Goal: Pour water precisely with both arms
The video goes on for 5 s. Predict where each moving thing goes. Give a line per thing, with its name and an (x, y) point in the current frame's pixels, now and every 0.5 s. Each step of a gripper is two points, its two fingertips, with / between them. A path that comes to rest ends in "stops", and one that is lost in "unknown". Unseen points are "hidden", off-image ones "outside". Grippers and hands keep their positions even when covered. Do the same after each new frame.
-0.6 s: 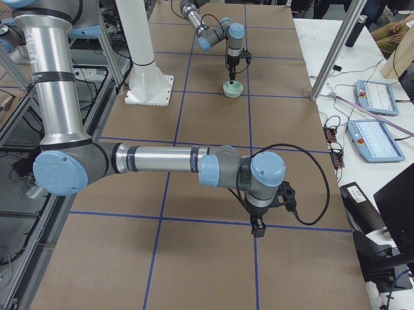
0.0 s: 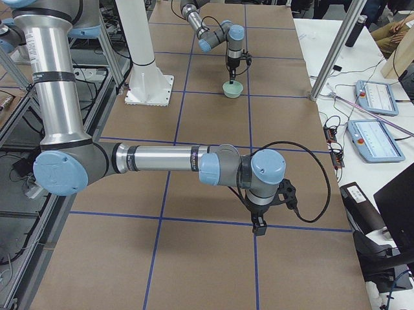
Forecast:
pale green bowl: (233, 89) (237, 79) (242, 69) (242, 57) (237, 43) (233, 37) (228, 37) stops
robot's left gripper: (230, 83)/(230, 84) (234, 80)/(235, 81) (241, 68)/(241, 69) (243, 47)/(243, 47) (238, 34)/(238, 34) (229, 31)/(229, 32) (226, 31)/(226, 31) (227, 29)/(226, 31) (233, 17)/(232, 21) (240, 1)/(237, 5) outside

